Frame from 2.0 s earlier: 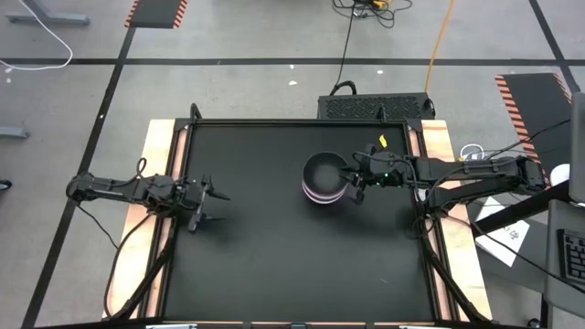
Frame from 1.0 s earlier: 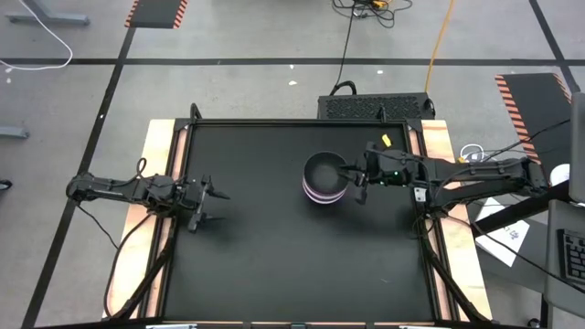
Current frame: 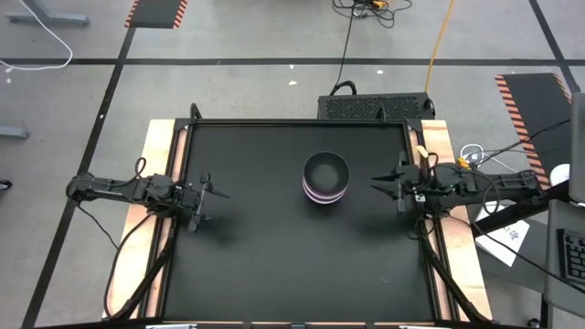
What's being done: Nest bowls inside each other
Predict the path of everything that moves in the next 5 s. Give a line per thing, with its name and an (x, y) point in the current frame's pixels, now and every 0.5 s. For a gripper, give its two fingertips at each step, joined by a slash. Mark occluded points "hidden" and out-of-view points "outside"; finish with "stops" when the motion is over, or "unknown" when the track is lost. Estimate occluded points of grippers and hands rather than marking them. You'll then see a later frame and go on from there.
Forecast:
left gripper: (229, 197)/(225, 219) (229, 197)/(225, 219) (229, 197)/(225, 219) (229, 190)/(226, 212) (231, 183)/(228, 204) (230, 178)/(229, 198) (230, 174)/(230, 194) (231, 178)/(231, 197) (236, 185)/(232, 204) stops
right gripper: (370, 178)/(369, 186) (373, 185)/(372, 191) (373, 190)/(373, 196) (370, 179)/(369, 186) (368, 174)/(367, 181) (367, 179)/(367, 186) (366, 186)/(367, 192) (366, 191)/(366, 197) (365, 194)/(366, 201) (364, 197)/(366, 204) (364, 199)/(366, 205)

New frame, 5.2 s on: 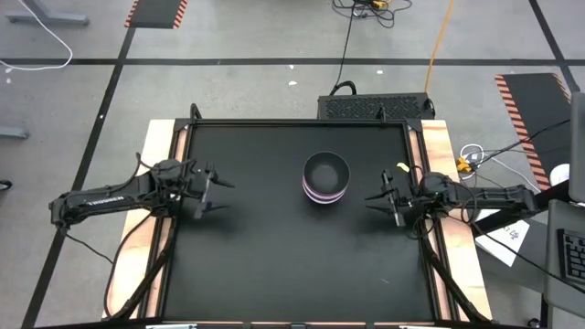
left gripper: (235, 187)/(230, 207) (231, 186)/(227, 206) (229, 186)/(224, 206) (229, 186)/(225, 205) (229, 186)/(226, 205) (230, 186)/(226, 206) (231, 188)/(227, 207) (230, 194)/(227, 205) stops

